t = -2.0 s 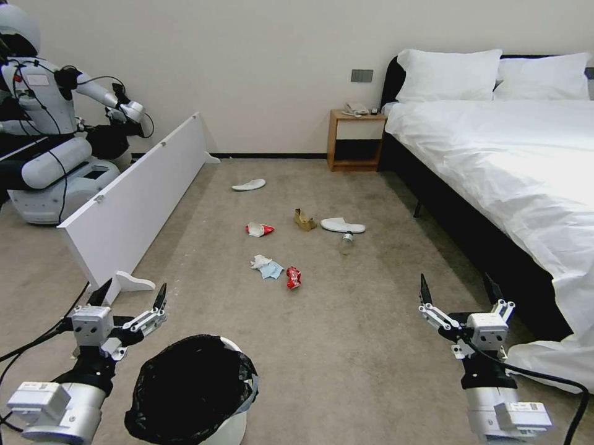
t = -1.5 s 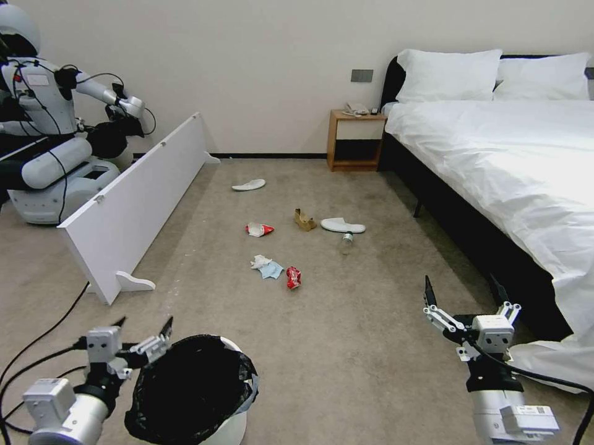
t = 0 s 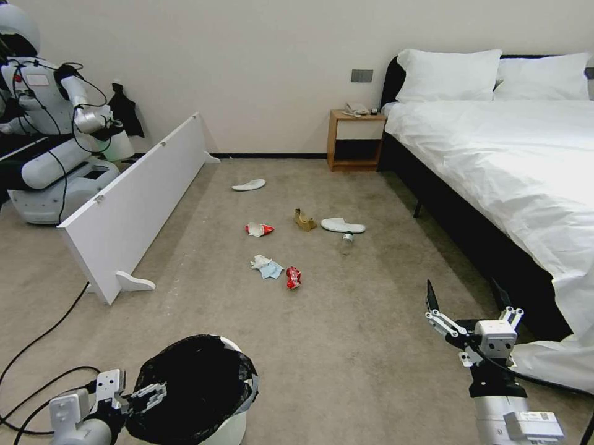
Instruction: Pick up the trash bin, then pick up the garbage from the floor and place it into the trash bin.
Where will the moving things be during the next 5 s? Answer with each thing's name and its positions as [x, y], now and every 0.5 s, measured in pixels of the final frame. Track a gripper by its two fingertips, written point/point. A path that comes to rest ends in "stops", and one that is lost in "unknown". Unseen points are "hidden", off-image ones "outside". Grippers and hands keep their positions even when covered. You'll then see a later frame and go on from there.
trash bin with black liner: [193, 393] [193, 393] [193, 393] [193, 393] [193, 393] [194, 390] [197, 381] [194, 369] [169, 345] stops
robot's left gripper: [122, 392]/[167, 380] [121, 391]/[166, 378] [115, 397]/[160, 383] [117, 400]/[161, 389] [129, 401]/[159, 394] [142, 401]/[149, 400] [148, 394]/[150, 393] [147, 355]/[149, 355] [121, 335]/[122, 335] [104, 342]/[106, 342] [110, 342]/[111, 342]
robot's right gripper: [491, 283]/[429, 285] [487, 284]/[426, 287] [484, 285]/[424, 287] [486, 284]/[425, 287] [487, 283]/[427, 285] [488, 283]/[427, 285] [493, 288]/[432, 288] [464, 318]/[411, 319] [441, 342]/[394, 345] [444, 344]/[397, 346] [448, 343]/[400, 345]

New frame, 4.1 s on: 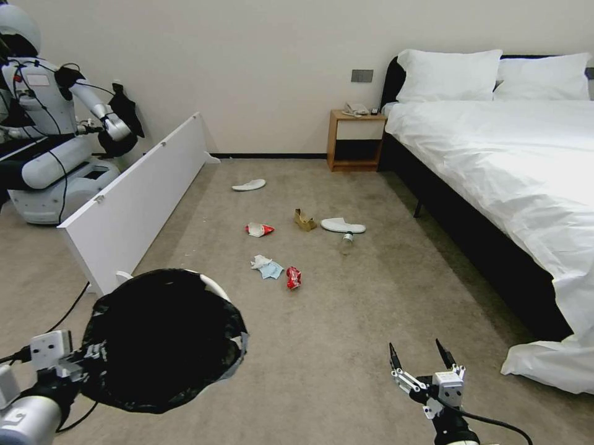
trash bin with black liner: [164, 340] [167, 343] [169, 345] [171, 346] stops
crushed red soda can: [293, 278] [293, 284] [293, 291] [293, 300] [293, 312] [294, 329] [295, 351] [295, 377] [296, 405] stops
light blue face mask: [271, 270] [270, 275] [269, 281] [269, 289] [267, 300] [266, 315] [265, 335] [264, 358] [262, 382] stops
robot's right gripper: [439, 344]/[393, 347] [445, 344]/[398, 346] [448, 342]/[400, 344] [449, 341]/[401, 343] [449, 340]/[401, 342] [451, 339]/[402, 341] stops

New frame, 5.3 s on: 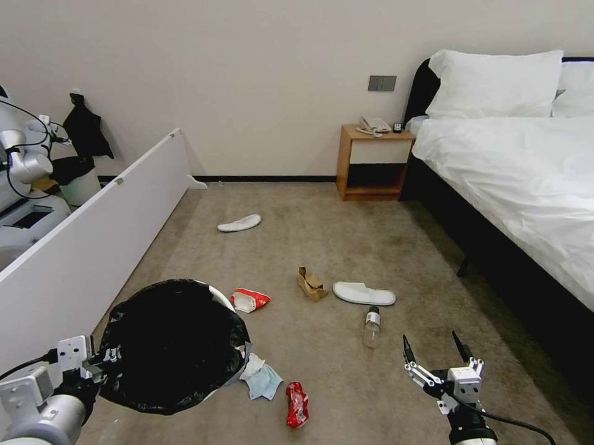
crushed red soda can: [297, 405] [316, 405] [334, 408] stops
light blue face mask: [263, 382] [283, 379] [303, 379] stops
robot's right gripper: [454, 337]/[405, 340] [455, 337]/[405, 340] [455, 336]/[406, 339] [442, 339]/[394, 342] [406, 369]/[365, 370] [380, 392]/[343, 391] [363, 407]/[327, 408] [353, 409]/[319, 409] [350, 400]/[317, 399] [351, 402]/[318, 400] [348, 405]/[316, 402]

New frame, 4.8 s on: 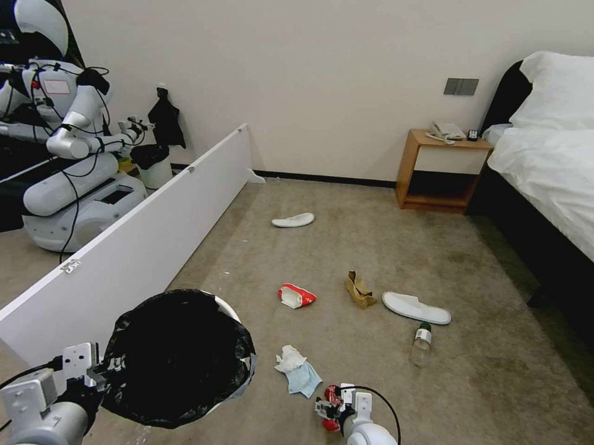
trash bin with black liner: [178, 358] [178, 357] [182, 358] [187, 360] [192, 362] [199, 366] stops
crushed red soda can: [334, 408] [334, 408] [342, 393] [349, 377] [339, 332] [302, 243] [247, 263] [192, 283] [199, 308] [202, 325] [212, 364]
robot's left gripper: [122, 351]/[123, 351] [122, 350]/[124, 350] [123, 351]/[125, 351] [126, 351]/[128, 351] [139, 353]/[140, 353] [148, 357]/[149, 356] [152, 357]/[153, 356] stops
robot's right gripper: [349, 405]/[317, 401] [346, 410]/[316, 406] [340, 415]/[327, 413] [344, 410]/[338, 409] [355, 330]/[349, 330] [298, 234]/[291, 236] [201, 221]/[193, 226] [181, 275]/[174, 282] [197, 307]/[190, 314] [203, 321]/[181, 338] [213, 318]/[173, 347]

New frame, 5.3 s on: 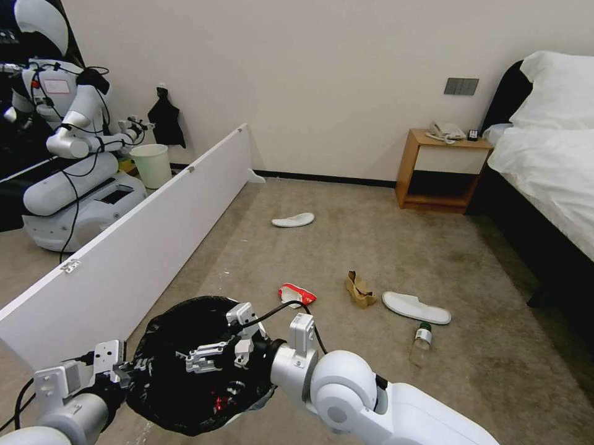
trash bin with black liner: [201, 365] [198, 364] [185, 360] [163, 355] [165, 354] stops
crushed red soda can: [223, 399] [220, 393] [205, 389] [185, 383] [186, 382] [190, 384] stops
robot's left gripper: [153, 355]/[154, 354] [151, 355]/[152, 354] [132, 353]/[133, 352] [103, 355]/[104, 355] [110, 352]/[111, 351] stops
robot's right gripper: [209, 318]/[169, 347] [191, 262]/[147, 297] [295, 222]/[260, 229] [333, 261]/[299, 266] [329, 305]/[297, 310] [318, 339]/[288, 345] [322, 352]/[292, 358] [322, 366]/[292, 374] stops

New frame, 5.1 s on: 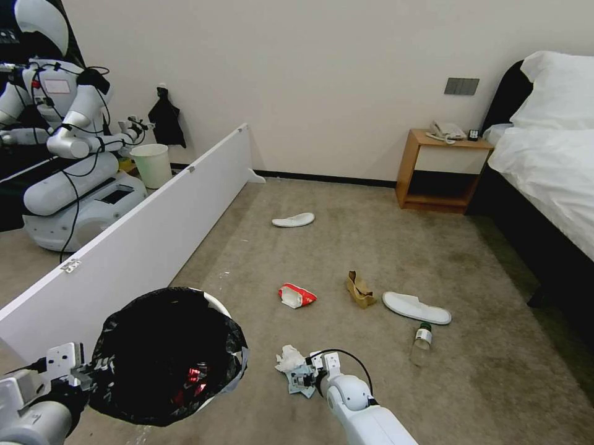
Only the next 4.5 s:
trash bin with black liner: [169, 356] [169, 356] [169, 357] [169, 356] [169, 356] [171, 356] [176, 357] [178, 362] [181, 366] [182, 368]
crushed red soda can: [192, 384] [192, 384] [192, 385] [193, 384] [193, 384] [195, 383] [200, 385] [201, 389] [202, 393] [203, 394]
light blue face mask: [303, 379] [303, 379] [303, 379] [302, 379] [304, 380] [305, 358] [296, 316] [247, 308] [198, 301] [184, 318]
robot's left gripper: [112, 353]/[114, 352] [112, 353]/[114, 353] [112, 354]/[113, 353] [112, 353]/[114, 353] [113, 353]/[114, 353] [114, 352]/[115, 351] [124, 353]/[125, 352] [132, 362]/[133, 361] [128, 360]/[130, 360] [127, 359]/[128, 358]
robot's right gripper: [321, 370]/[293, 377] [320, 370]/[293, 377] [316, 372]/[289, 379] [315, 374]/[300, 379] [308, 377]/[308, 377] [310, 363]/[310, 363] [314, 299]/[314, 299] [247, 224]/[246, 224] [162, 243]/[161, 244] [200, 316]/[200, 316]

